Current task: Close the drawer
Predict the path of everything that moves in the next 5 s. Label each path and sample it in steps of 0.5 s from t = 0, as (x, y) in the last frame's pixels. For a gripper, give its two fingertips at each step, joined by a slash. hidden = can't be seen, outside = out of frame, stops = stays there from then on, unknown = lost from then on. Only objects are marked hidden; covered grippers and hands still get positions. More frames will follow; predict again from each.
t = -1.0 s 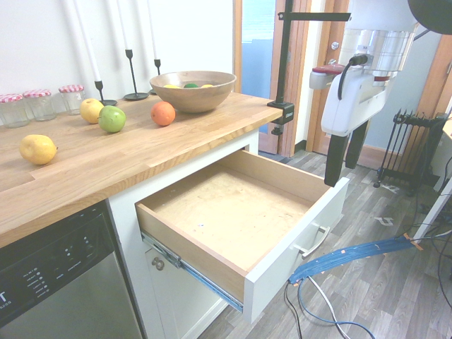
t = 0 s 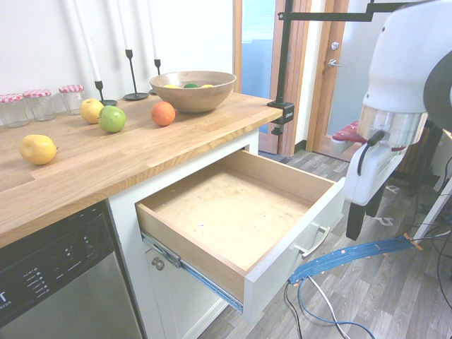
white wooden drawer with metal handle: (240, 226) (240, 226) (240, 226) (240, 226) (240, 226) (240, 226) (238, 225) (225, 218) (209, 209) (200, 204) (192, 198)
gripper: (370, 209)/(356, 229) (369, 247)/(355, 267) (354, 252)/(341, 272) (344, 252)/(332, 270) (337, 254)/(330, 264) (332, 256)/(330, 258) (322, 257)/(322, 257) (304, 241)/(304, 241) (281, 223)/(281, 223) (261, 213)/(261, 213) (248, 200)/(248, 200)

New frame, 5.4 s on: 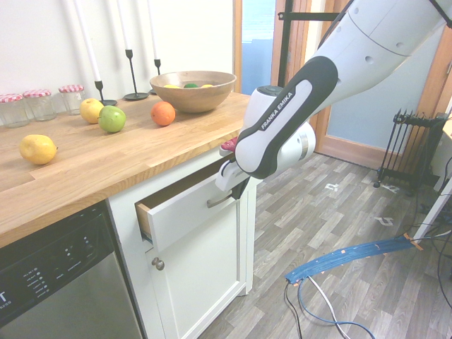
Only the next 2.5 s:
gripper: (238, 196)/(238, 196) (227, 191)/(227, 191) (225, 189)/(225, 189) (223, 183)/(223, 183) (252, 196)/(252, 196) (303, 200)/(303, 200)

